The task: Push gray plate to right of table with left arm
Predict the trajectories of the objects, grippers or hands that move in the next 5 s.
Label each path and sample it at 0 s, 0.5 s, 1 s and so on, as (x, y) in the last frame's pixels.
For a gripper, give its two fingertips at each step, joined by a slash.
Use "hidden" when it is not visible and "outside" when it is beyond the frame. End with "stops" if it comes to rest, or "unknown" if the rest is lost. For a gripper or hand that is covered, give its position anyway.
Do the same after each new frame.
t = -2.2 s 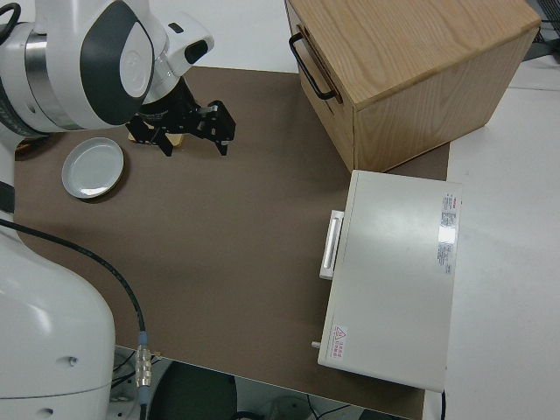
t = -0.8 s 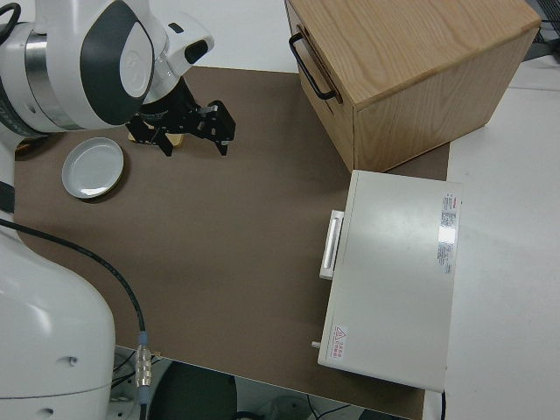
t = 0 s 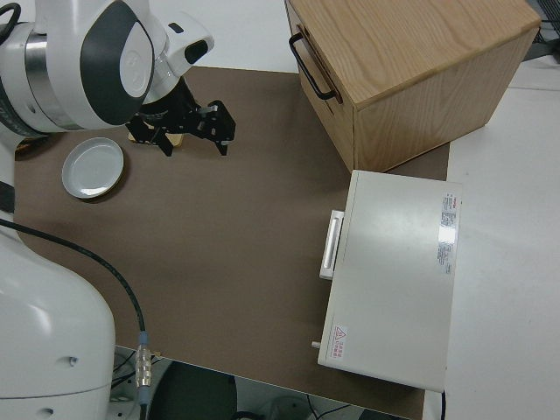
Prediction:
gray plate: (93, 167) (93, 167) (93, 167) (93, 167) (93, 167) (93, 167) (93, 167) (94, 169) (95, 170) (99, 173) (111, 178)
left gripper: outside outside (31, 165)/(9, 175) (58, 171)/(31, 182) (67, 175)/(40, 185) (71, 177)/(46, 186) (76, 180)/(53, 188) (75, 181)/(59, 188) (74, 183)/(65, 187) (75, 185)/(72, 188) (87, 191)/(85, 194)

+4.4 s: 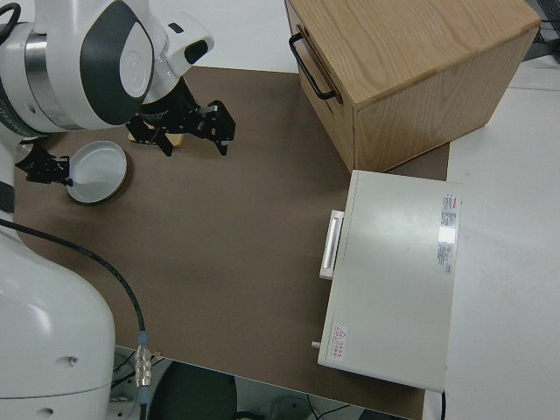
gray plate: (96, 171) (108, 177) (121, 183) (142, 188) (163, 192) (182, 198) (200, 203) (213, 206) (226, 209) (236, 212) (236, 212)
left gripper: (73, 184)/(70, 186) (84, 190)/(82, 192) (96, 196)/(95, 199) (117, 202)/(115, 205) (138, 207)/(136, 211) (157, 214)/(154, 217) (175, 220)/(172, 223) (187, 223)/(185, 225) (200, 225)/(197, 228) (211, 226)/(206, 230) (213, 220)/(202, 228)

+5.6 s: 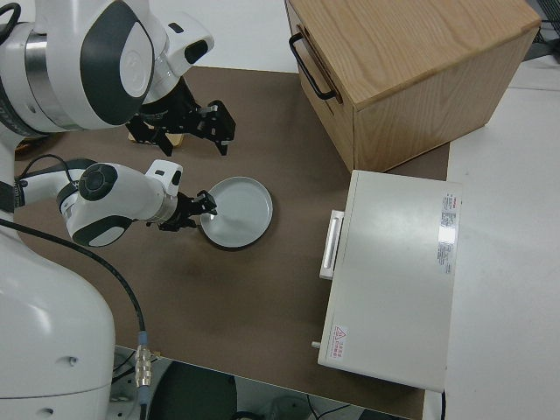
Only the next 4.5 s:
left gripper: (216, 213)/(196, 227) (184, 190)/(154, 204) (140, 166)/(103, 180) (91, 147)/(51, 157) outside outside outside outside outside outside

